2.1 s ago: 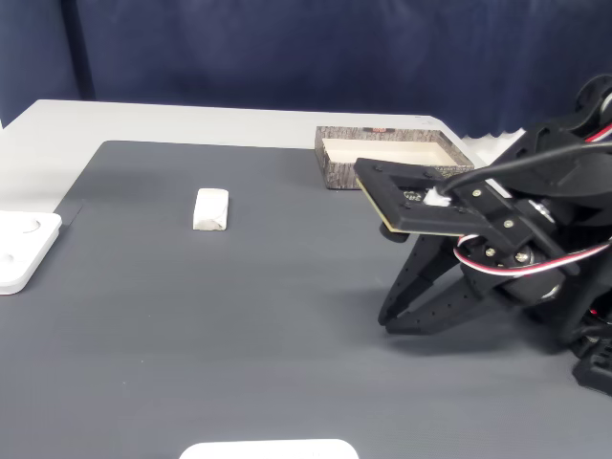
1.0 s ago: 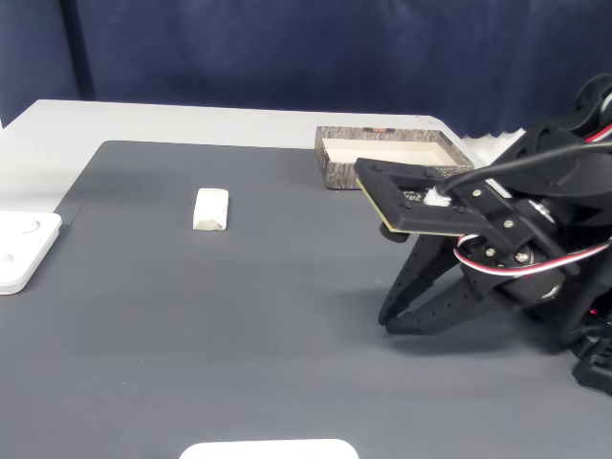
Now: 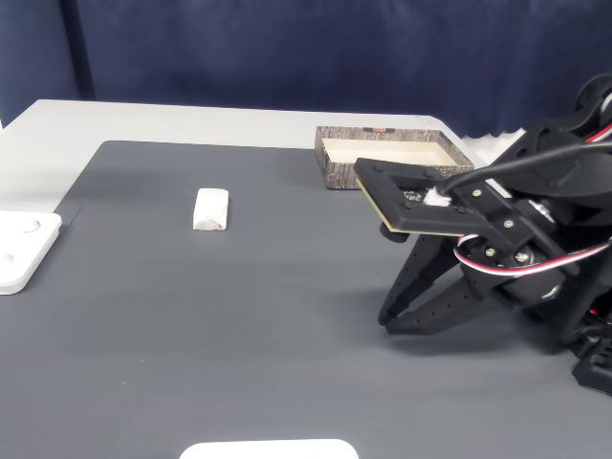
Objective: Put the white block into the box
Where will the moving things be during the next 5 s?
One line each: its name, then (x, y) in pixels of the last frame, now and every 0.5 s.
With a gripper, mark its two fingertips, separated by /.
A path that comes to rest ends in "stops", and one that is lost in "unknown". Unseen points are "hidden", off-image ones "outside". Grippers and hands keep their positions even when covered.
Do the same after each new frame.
gripper: (430, 356)/(429, 356) (430, 356)/(429, 356) (430, 356)/(430, 356) (426, 349)/(426, 349) (424, 325)/(424, 325) (366, 256)/(365, 256) (266, 232)/(265, 232) (238, 224)/(238, 224) (206, 224)/(206, 224) (224, 203)/(224, 202) (232, 201)/(232, 201)

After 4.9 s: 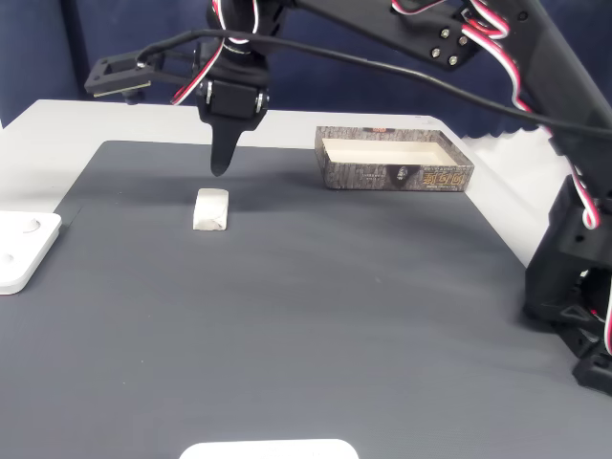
gripper: (231, 201)/(231, 200) (216, 193)/(216, 193) (216, 189)/(216, 189) (222, 217)/(227, 215) (212, 202)/(232, 198) (195, 197)/(246, 189) (188, 214)/(234, 203) (189, 220)/(234, 209) (188, 222)/(233, 210) (194, 226)/(221, 218) (201, 232)/(223, 225)

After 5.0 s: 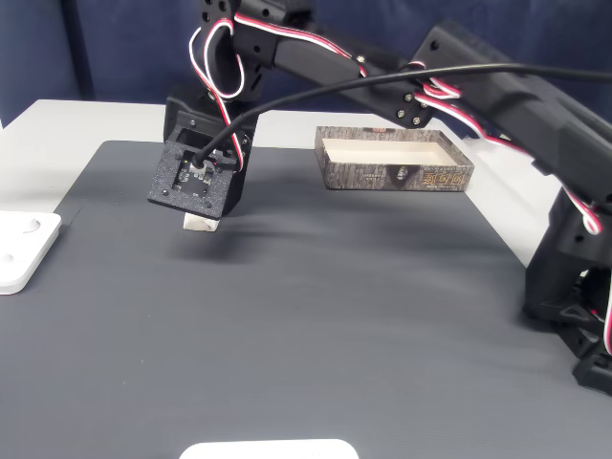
white block: (205, 210) (205, 210) (208, 206) (221, 164) (280, 139) (358, 138) (402, 116) (386, 123) (382, 138) (383, 153) (384, 153)
gripper: (201, 232)/(223, 224) (201, 234)/(219, 228) (204, 234)/(219, 229) (215, 177)/(230, 173) (260, 147)/(271, 141) (368, 150)/(373, 144) (394, 123)/(406, 121) (369, 130)/(381, 129) (373, 149)/(385, 147) (372, 157)/(384, 155) (375, 156)/(386, 154)

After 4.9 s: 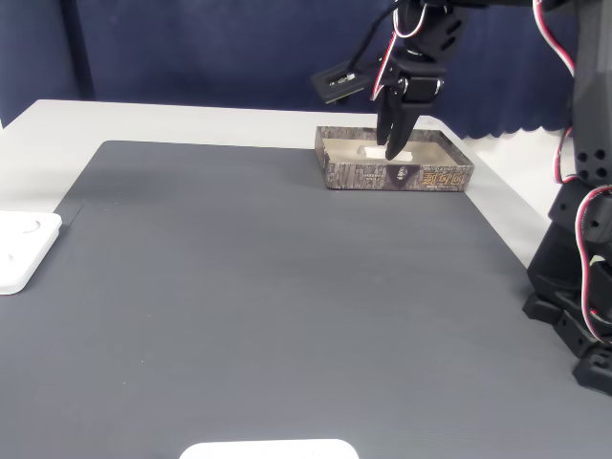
gripper: (375, 156)/(386, 154) (372, 154)/(389, 150) (370, 153)/(395, 147) (365, 128)/(385, 121) (358, 148)/(358, 138) (395, 220)/(394, 220) (426, 299)/(425, 299) (425, 333)/(424, 333) (402, 340)/(402, 340) (394, 327)/(394, 326) (422, 341)/(422, 341)

